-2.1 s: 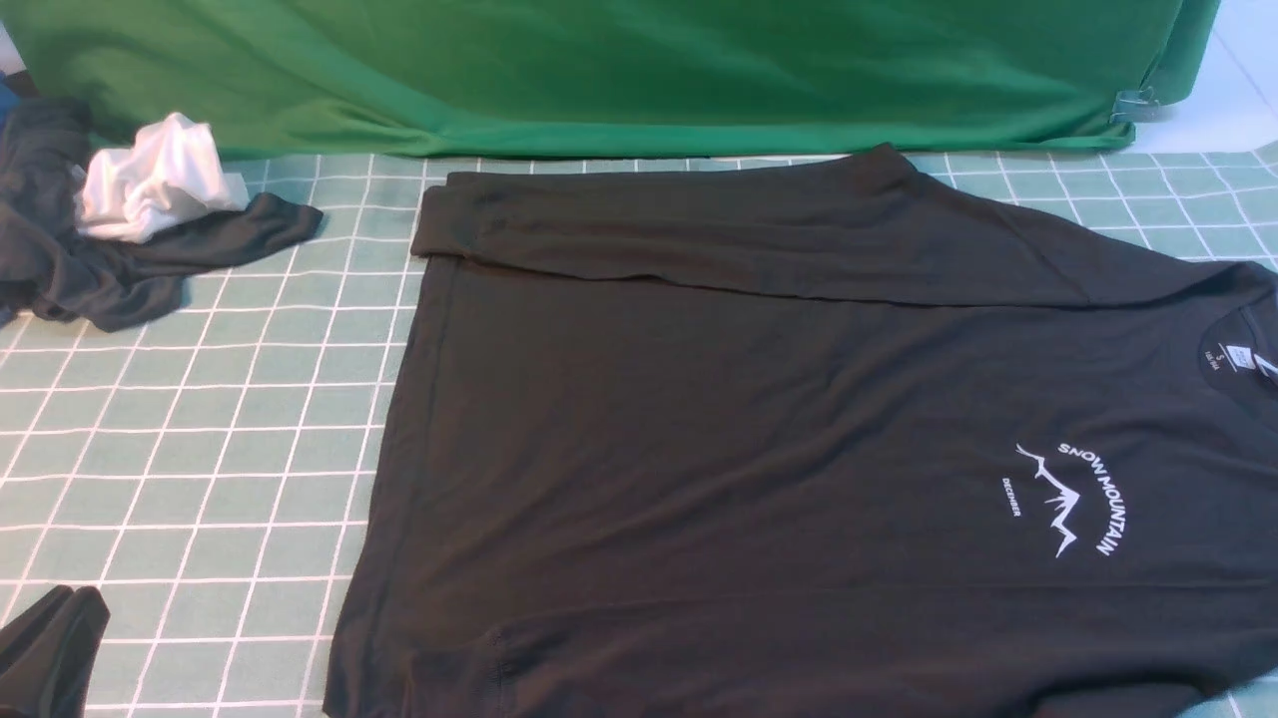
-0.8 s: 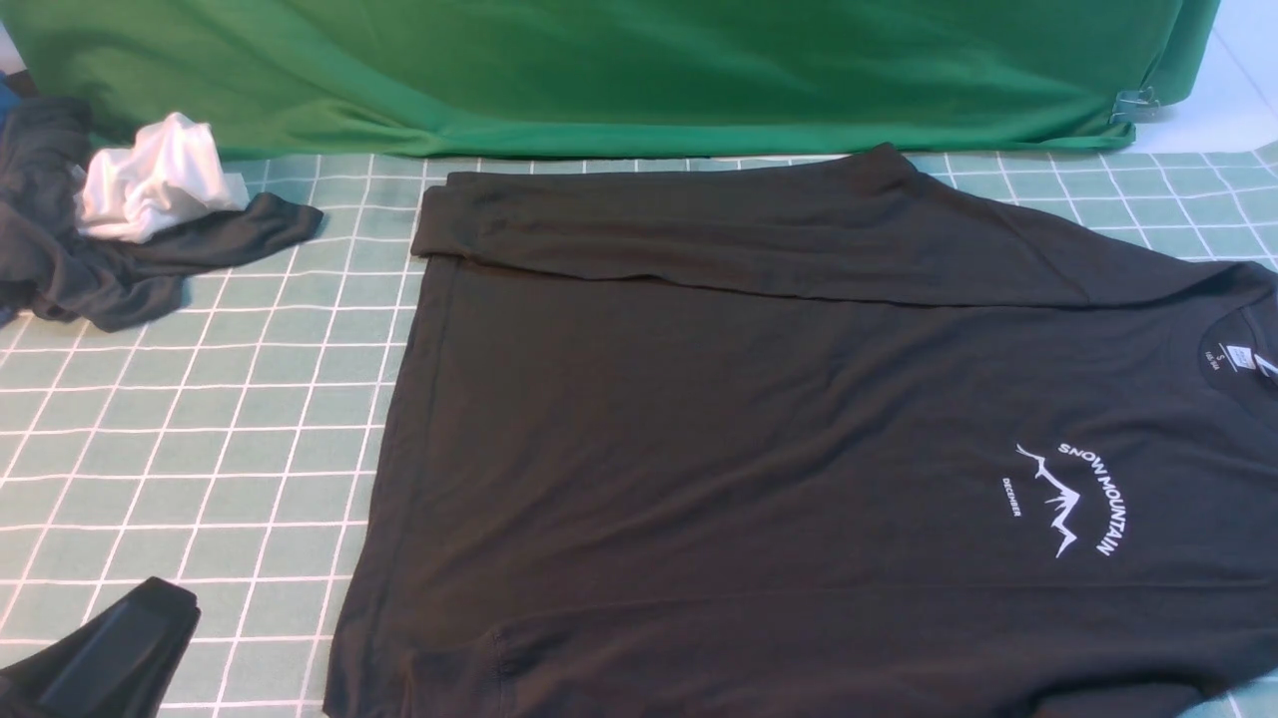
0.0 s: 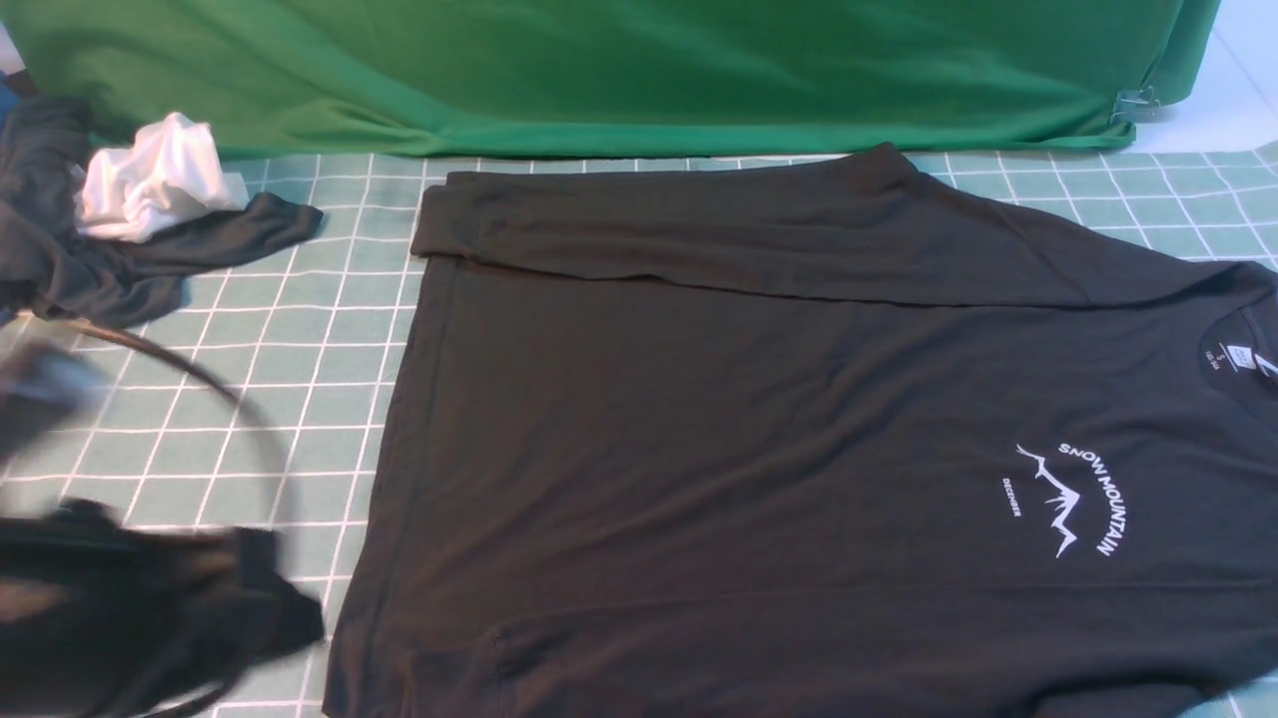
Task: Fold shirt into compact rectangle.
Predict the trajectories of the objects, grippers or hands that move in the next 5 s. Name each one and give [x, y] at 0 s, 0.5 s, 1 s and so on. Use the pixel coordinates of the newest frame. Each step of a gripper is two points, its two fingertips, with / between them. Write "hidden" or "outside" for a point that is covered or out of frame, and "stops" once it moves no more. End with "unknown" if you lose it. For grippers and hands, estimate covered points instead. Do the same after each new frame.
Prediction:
black long-sleeve shirt: [815, 455] [815, 455] [815, 455] [815, 455] [813, 454] [806, 448] [786, 429] stops
robot's left gripper: [292, 604]/[294, 603] [381, 683]/[417, 677] [404, 659]/[465, 652] [404, 675]/[461, 671] [442, 682]/[464, 681] [461, 440]/[463, 440] [431, 339]/[433, 339] [427, 282]/[462, 273] [420, 206]/[456, 191] [396, 242]/[432, 235] [428, 236]/[446, 233]

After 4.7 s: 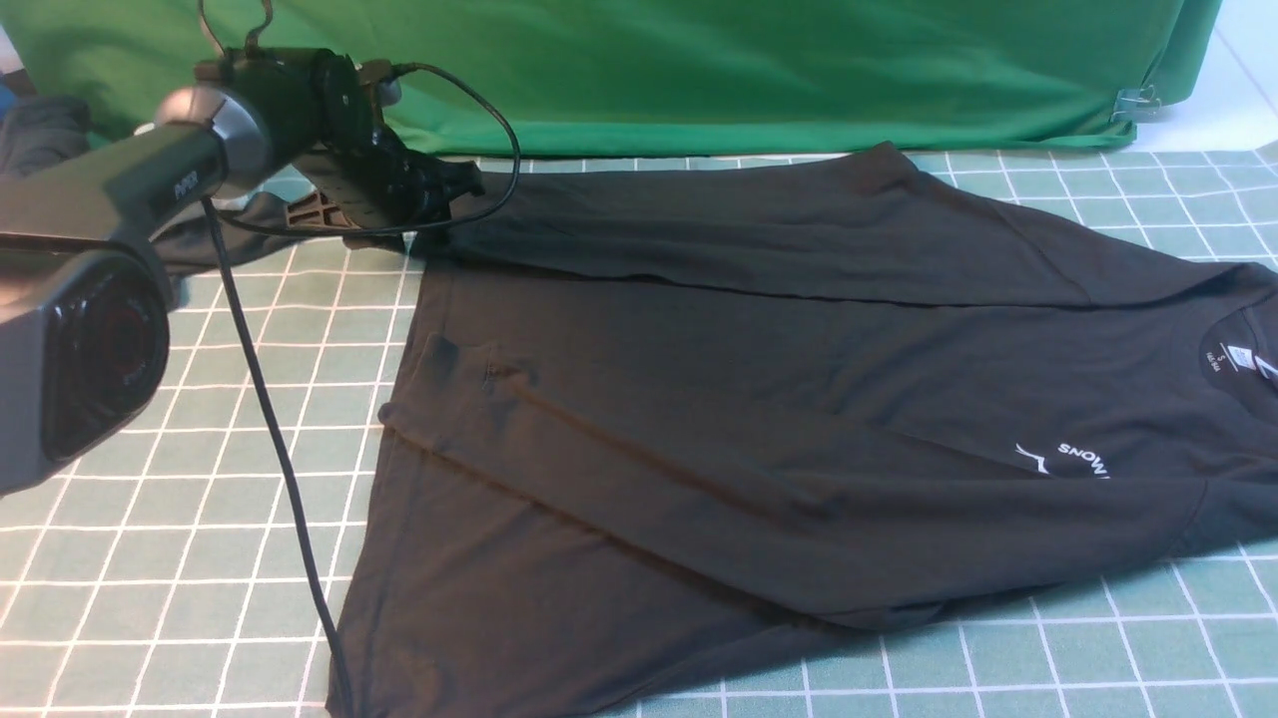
robot's left gripper: [408, 241]/[443, 233] [426, 220]/[429, 220] [398, 181]/[400, 181] [373, 294]/[376, 293] [394, 442]/[399, 441] [315, 420]/[386, 423] [327, 592]/[407, 585] [315, 693]/[395, 681] [367, 715]/[393, 711] [341, 623]/[343, 623] [343, 616]/[345, 616]
robot's right gripper: outside outside outside outside outside outside outside outside outside [1086, 591]/[1135, 547] [1020, 632]/[1046, 556]

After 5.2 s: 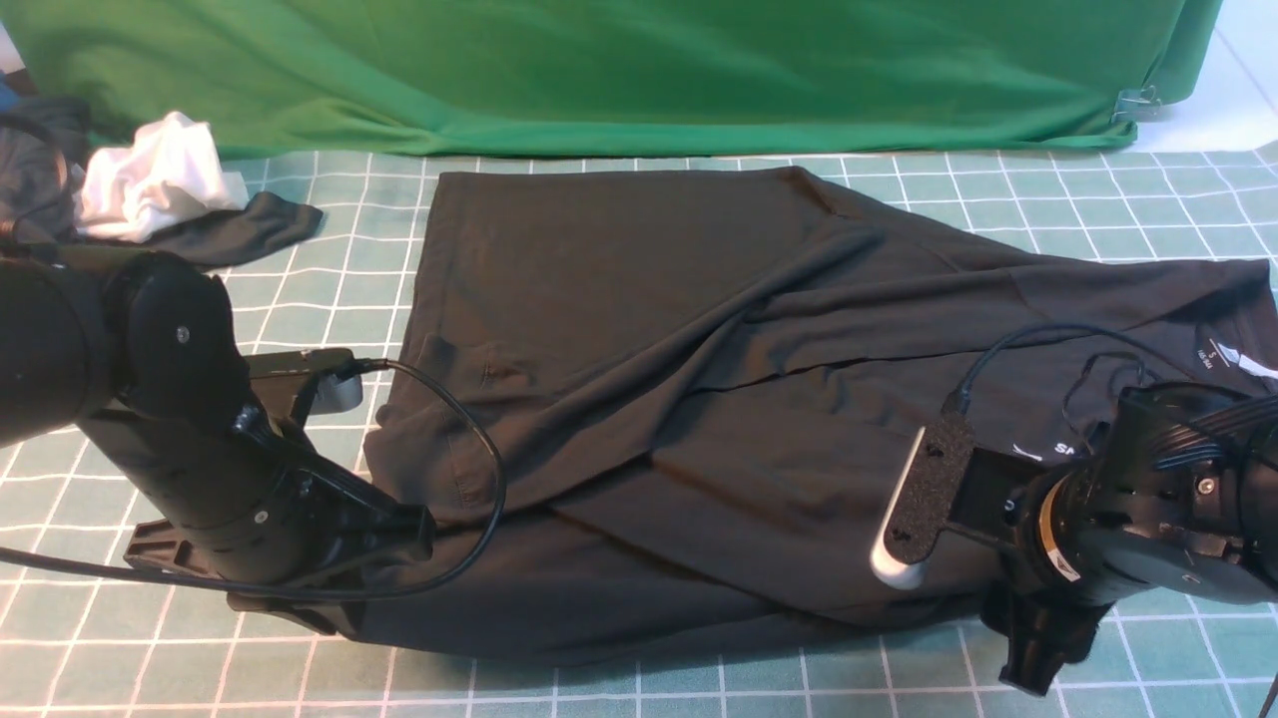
black long-sleeve shirt: [781, 421] [781, 421] [789, 457] [797, 493] [804, 478] [812, 443] [821, 398] [823, 377] stops
robot's left gripper: [343, 616]/[345, 616] [342, 615]/[345, 615] [354, 589]/[357, 589] [314, 665]/[316, 665] [344, 627]/[346, 626] [425, 378]/[427, 378] [456, 275]/[458, 275] [470, 255]/[472, 254] [413, 119]/[463, 100] [418, 166]/[461, 150] [424, 179]/[462, 165]
robot's right gripper: [1017, 610]/[1039, 541] [997, 613]/[1014, 551] [993, 587]/[996, 581] [1069, 645]/[1073, 640] [1115, 704]/[1119, 699] [1073, 509]/[1078, 506] [1018, 357]/[1022, 355] [955, 307]/[970, 298] [992, 184]/[1012, 175] [875, 343]/[878, 342] [970, 177]/[972, 176]

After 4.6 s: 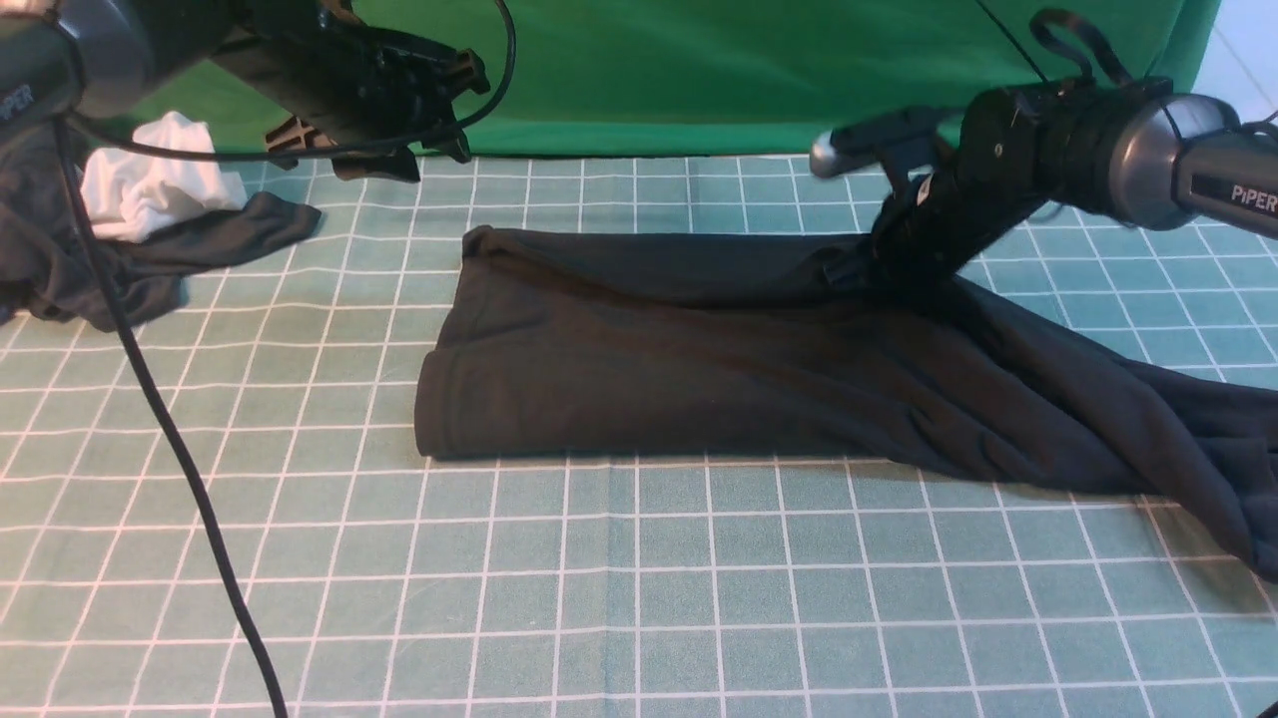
black long-sleeve shirt: [823, 371] [823, 371] [823, 371] [824, 369] [826, 365] [827, 363] [827, 363] [827, 363] [829, 364] [832, 367] [831, 407]
robot's left gripper: [420, 166]/[461, 152] [424, 183]/[463, 169] [424, 187]/[462, 174] [424, 190]/[462, 177] [423, 189]/[462, 177] [423, 193]/[462, 182] [399, 340]/[439, 333] [411, 413]/[467, 398] [446, 438]/[483, 428] [459, 439]/[465, 438] [442, 456]/[449, 455]
robot's right gripper: [868, 302]/[871, 301] [1053, 194]/[1056, 194] [1240, 480]/outside [1223, 568]/[1274, 559] outside outside outside outside outside outside outside

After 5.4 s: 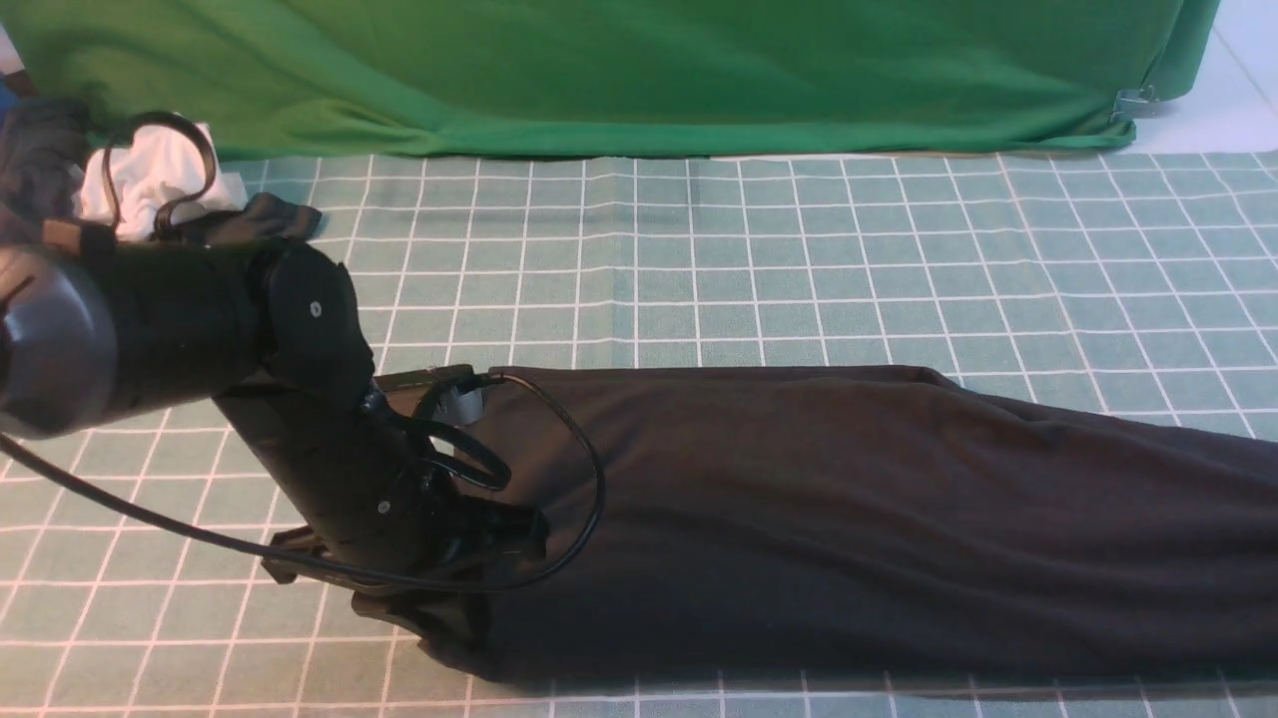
black long-sleeve shirt: [831, 534] [837, 526] [780, 525] [740, 525] [709, 526] [697, 525] stops
robot's left gripper: [458, 634]/[466, 634] [395, 541]/[456, 547] [366, 230]/[447, 236] [305, 181]/[348, 173] [307, 178]/[348, 170] [307, 182]/[348, 173] [469, 451]/[484, 449] [403, 478]/[416, 477] [349, 315]/[366, 314] [349, 310]/[368, 310] [353, 296]/[372, 296]
robot's right gripper: outside outside [920, 343]/[926, 343] [503, 477]/[510, 477] [426, 477]/[507, 469] [654, 324]/[663, 322] [973, 397]/[976, 396] outside outside outside outside

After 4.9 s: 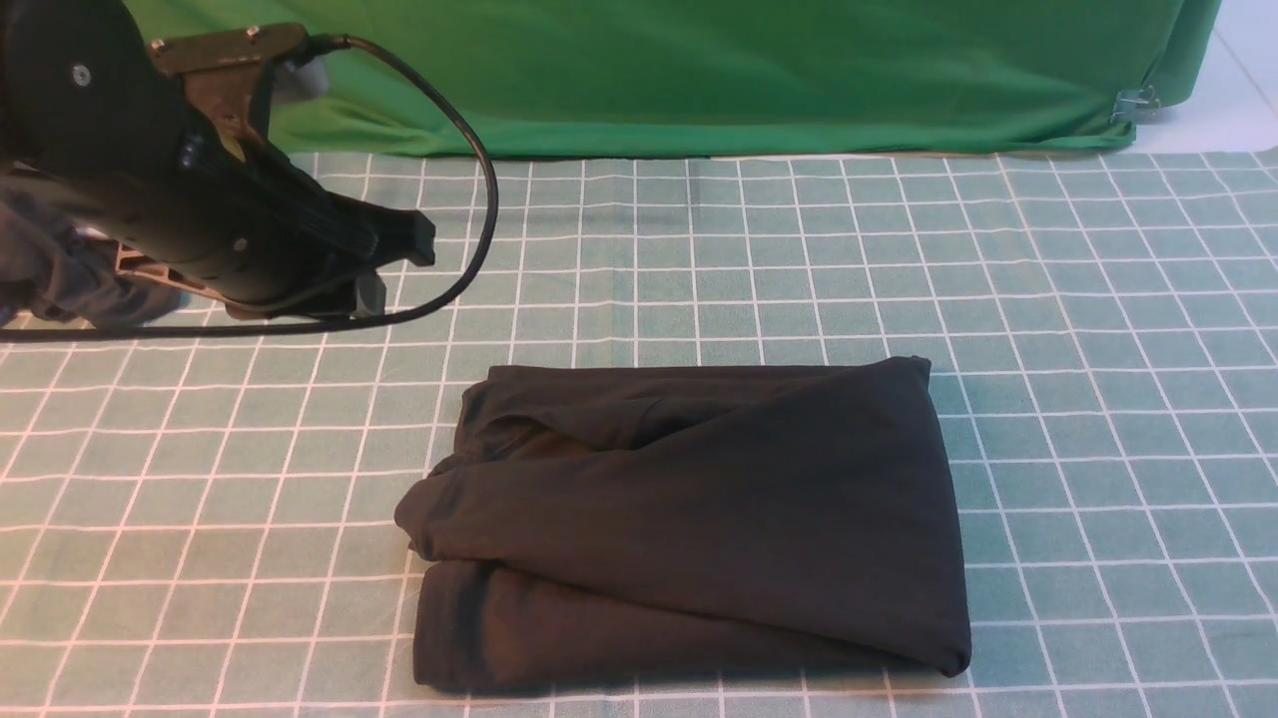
robot's left gripper: [351, 305]/[370, 304] [359, 288]/[381, 287] [361, 278]/[383, 276] [326, 236]/[350, 235] [232, 244]/[238, 245] [155, 418]/[157, 419] [89, 431]/[91, 431] [94, 450]/[96, 451] [24, 587]/[26, 587] [50, 607]/[52, 607] [62, 607]/[65, 607]

